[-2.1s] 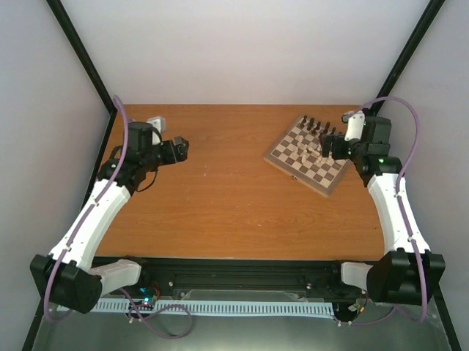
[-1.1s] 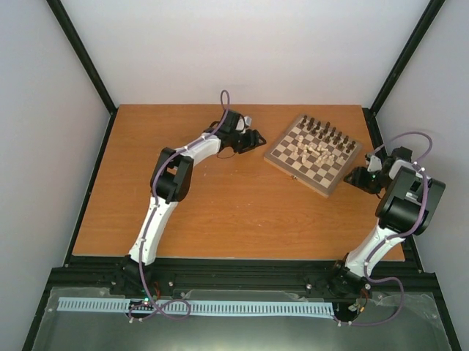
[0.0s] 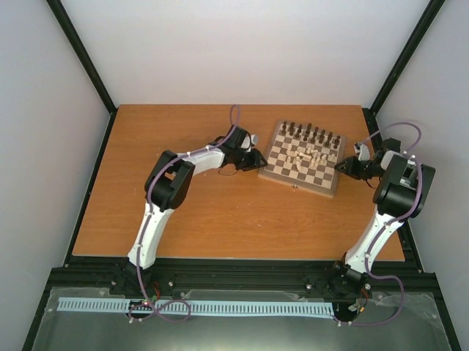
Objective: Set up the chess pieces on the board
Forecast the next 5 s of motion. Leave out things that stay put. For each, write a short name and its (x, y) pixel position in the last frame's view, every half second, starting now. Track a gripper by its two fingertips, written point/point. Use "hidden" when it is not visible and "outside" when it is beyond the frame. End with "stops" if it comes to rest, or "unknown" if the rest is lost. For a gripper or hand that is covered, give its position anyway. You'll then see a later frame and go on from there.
wooden chessboard: (303, 158) (278, 172) (260, 187) (254, 194) stops
white pawn: (331, 156) (305, 167) (287, 179) (283, 187) (282, 188) (282, 188) (282, 188) (282, 188) (282, 188) (282, 188) hidden
white pawn: (324, 158) (298, 169) (280, 183) (275, 191) stops
white rook: (318, 160) (292, 173) (275, 188) (269, 195) stops
white knight: (313, 162) (288, 176) (270, 191) (265, 199) stops
robot's left gripper: (261, 167)/(268, 166) (239, 189)/(247, 188) (219, 212)/(227, 211) (207, 211)/(219, 211) (169, 181)/(196, 185) (161, 180)/(190, 182) (160, 173)/(189, 176) (150, 172)/(180, 173) (160, 176)/(180, 178) (165, 179)/(182, 182) (170, 182)/(186, 186)
robot's right gripper: (334, 169)/(338, 171) (310, 176)/(315, 176) (293, 191)/(297, 190) (291, 200)/(296, 198) (303, 176)/(314, 170) (302, 180)/(313, 174) (300, 182)/(310, 175) (293, 187)/(302, 180) (292, 186)/(301, 179) (281, 179)/(286, 175) (280, 186)/(284, 183)

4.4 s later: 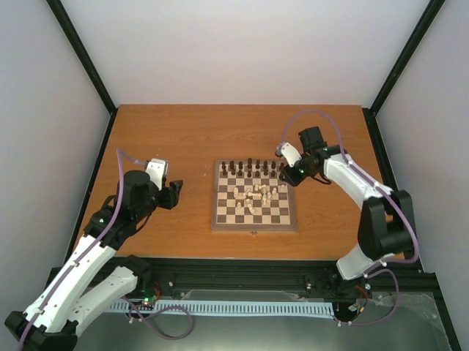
white pawn: (282, 188) hidden hidden hidden (284, 211) stops
robot's left gripper: (165, 178)/(182, 182) (169, 182)/(185, 186) (175, 185)/(191, 189) (178, 186)/(193, 190) (178, 186)/(194, 191) (179, 187)/(194, 191) (192, 192)/(206, 199) (194, 195)/(207, 203) (198, 198)/(210, 206) stops
robot's right gripper: (281, 178)/(285, 174) (279, 186)/(284, 182) (282, 186)/(283, 184) (285, 195)/(286, 194) (282, 210)/(283, 208) (281, 210)/(284, 206) (277, 197)/(281, 191) (273, 187)/(277, 182) (274, 190)/(277, 186) stops

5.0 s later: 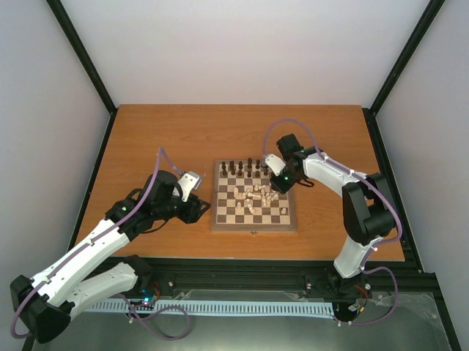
white pawn: (274, 192) (273, 191) (273, 188) hidden hidden hidden hidden (274, 211) stops
robot's right gripper: (273, 189)/(277, 185) (273, 188)/(275, 186) (275, 183)/(276, 182) (281, 200)/(282, 198) (276, 209)/(277, 207) (276, 210)/(277, 209) (274, 211)/(275, 209) (273, 211)/(276, 205) (274, 196)/(276, 188) (274, 203)/(274, 195) (275, 200)/(275, 197)

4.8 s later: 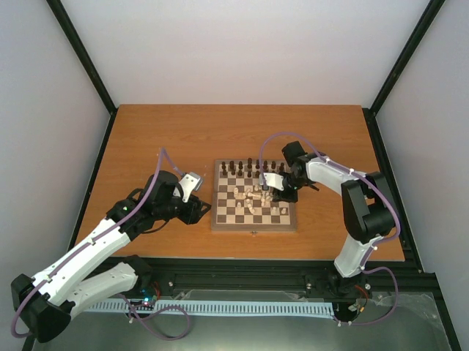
white rook: (269, 197) (276, 196) (281, 195) hidden hidden hidden hidden hidden hidden hidden hidden
robot's right gripper: (275, 201)/(274, 196) (279, 202)/(279, 199) (284, 196)/(285, 193) (297, 214)/(296, 212) (298, 219)/(297, 216) (292, 221)/(290, 215) (287, 223)/(285, 216) (277, 215)/(280, 206) (282, 218)/(286, 211) (282, 219)/(285, 212) (284, 220)/(286, 214)

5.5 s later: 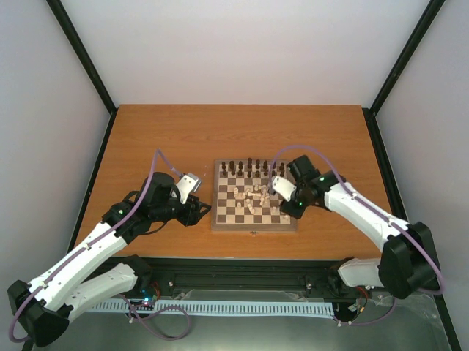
white knight: (265, 200) (265, 200) (265, 200) (265, 200) hidden hidden hidden hidden hidden (276, 217) (276, 217)
robot's right gripper: (282, 211)/(286, 203) (273, 190)/(278, 183) (263, 197)/(268, 190) (267, 200)/(269, 196) (267, 201)/(269, 198) (267, 197)/(269, 194) (273, 203)/(274, 200) (277, 224)/(278, 220) (277, 221)/(279, 218) (276, 220)/(277, 216) (276, 216)/(279, 207)

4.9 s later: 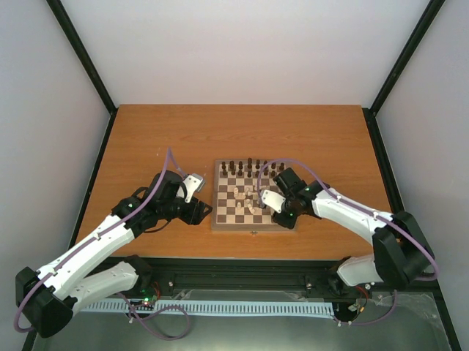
robot's left gripper: (198, 201)/(212, 210) (207, 202)/(220, 209) (230, 206)/(243, 214) (236, 201)/(244, 206) (238, 203)/(242, 205) (236, 208)/(240, 210) (236, 216)/(239, 218) stops
robot's right gripper: (275, 221)/(278, 213) (282, 205)/(287, 196) (300, 189)/(310, 180) stops

